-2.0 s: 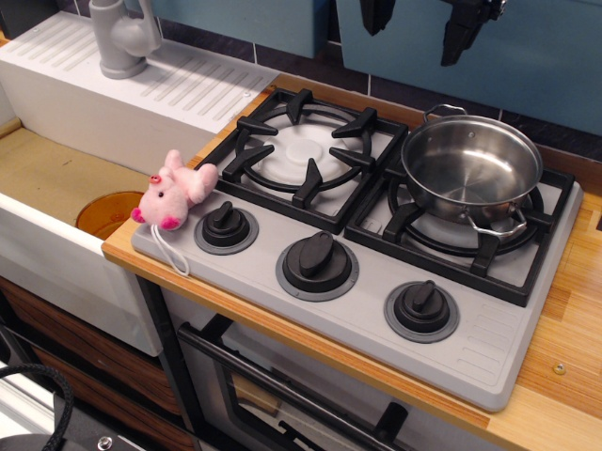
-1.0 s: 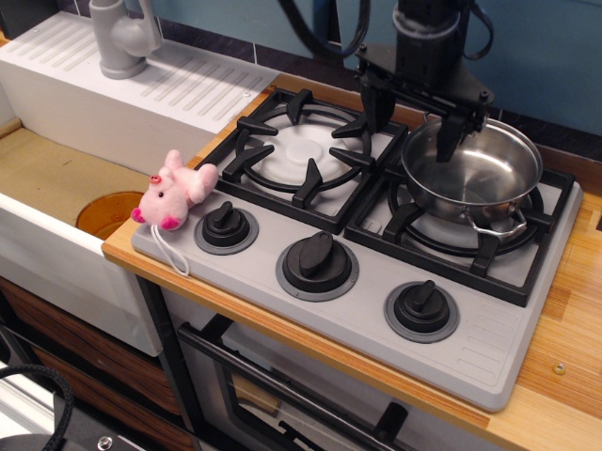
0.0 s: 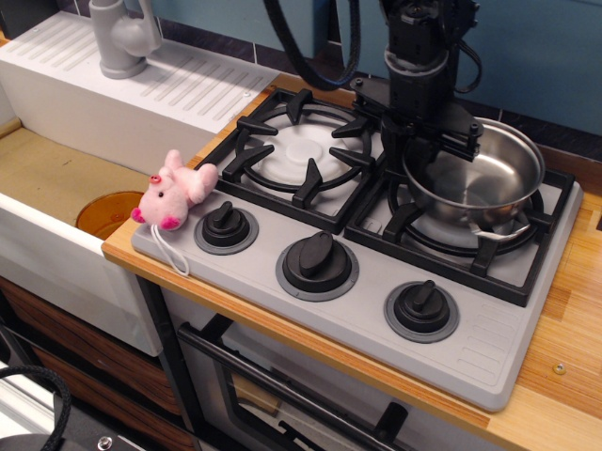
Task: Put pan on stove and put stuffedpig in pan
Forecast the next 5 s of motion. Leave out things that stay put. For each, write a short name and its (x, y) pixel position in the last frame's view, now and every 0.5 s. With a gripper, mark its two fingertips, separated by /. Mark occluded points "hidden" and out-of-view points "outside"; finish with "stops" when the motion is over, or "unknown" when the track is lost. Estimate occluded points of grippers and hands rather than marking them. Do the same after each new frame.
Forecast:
steel pan: (473, 175) (468, 168) (448, 124) (417, 96) (379, 80) (341, 63) (317, 72) (299, 97) (290, 108) stops
black robot gripper: (394, 167)/(415, 177) (395, 143)/(413, 151) (383, 95)/(400, 102) (356, 70)/(372, 76) (320, 59)/(334, 65) (283, 48)/(296, 54) (261, 59)/(275, 65) (249, 78)/(264, 84) (235, 68)/(268, 88) (230, 39)/(276, 68) (236, 35)/(283, 64)

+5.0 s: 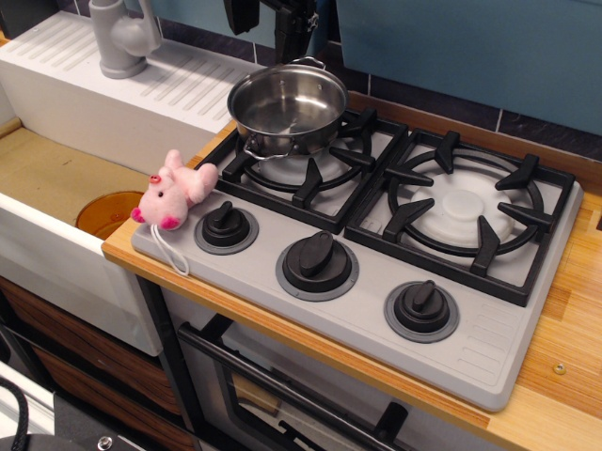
pink stuffed pig: (175, 193) (175, 193) (175, 193) (174, 193) (174, 193) (172, 193) (164, 190) (160, 189) (158, 170) (173, 93) (237, 61)
black robot gripper: (236, 35)/(283, 64) (219, 48)/(265, 81) (150, 78)/(198, 118) (131, 109)/(179, 152) (145, 141)/(193, 184) (155, 168)/(203, 211) (150, 178)/(195, 217) (156, 196)/(180, 216) (157, 174)/(179, 192) (173, 96)/(194, 114) (237, 62)/(259, 80)

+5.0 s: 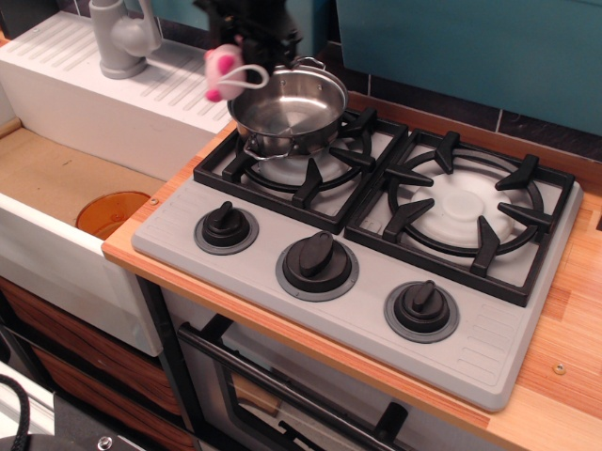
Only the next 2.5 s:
pink stuffed pig: (237, 61) (261, 46) (283, 85) (293, 106) stops
black robot gripper: (237, 62)/(259, 80) (261, 48)/(282, 67) (248, 47)/(291, 78) (240, 48)/(294, 85) (245, 46)/(299, 82) (262, 39)/(320, 71)

